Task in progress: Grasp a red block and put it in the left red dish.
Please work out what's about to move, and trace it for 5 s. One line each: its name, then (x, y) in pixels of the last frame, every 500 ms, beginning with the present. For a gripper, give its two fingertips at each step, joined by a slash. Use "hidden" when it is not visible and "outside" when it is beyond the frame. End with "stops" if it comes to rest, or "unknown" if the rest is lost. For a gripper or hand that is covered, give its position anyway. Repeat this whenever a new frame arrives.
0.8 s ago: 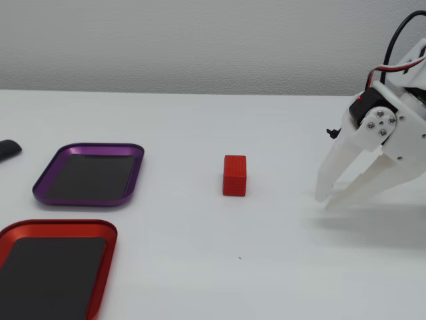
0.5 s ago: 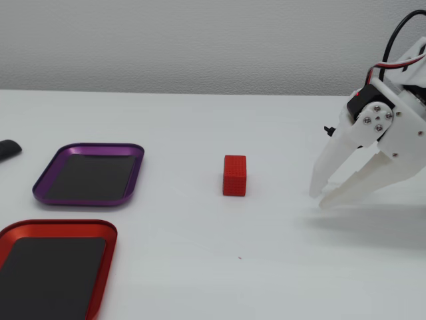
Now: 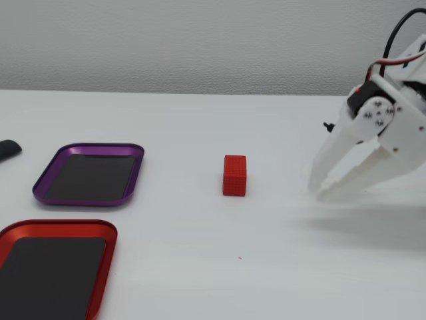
red block: (234, 175) (234, 175) (234, 175) (234, 175) (234, 175) (216, 137) (152, 33) (98, 99) (44, 164) (30, 196) (14, 253)
white robot gripper: (311, 191)/(319, 199) (290, 163)/(324, 178) (246, 166)/(292, 179) (210, 169)/(264, 181) (219, 179)/(250, 187) (199, 139)/(226, 151) (126, 19)/(152, 61) (73, 89)/(102, 126) (21, 159)/(52, 190) (4, 194)/(42, 220) (7, 198)/(50, 223)

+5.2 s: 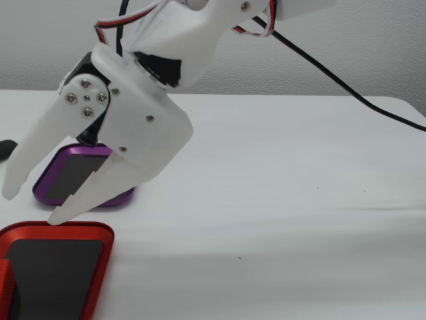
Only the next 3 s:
white robot gripper: (7, 197)/(51, 223) (55, 114)/(99, 144) (116, 0)/(161, 40) outside (275, 125)/(310, 172) (303, 165)/(326, 194) (331, 205)/(342, 216)

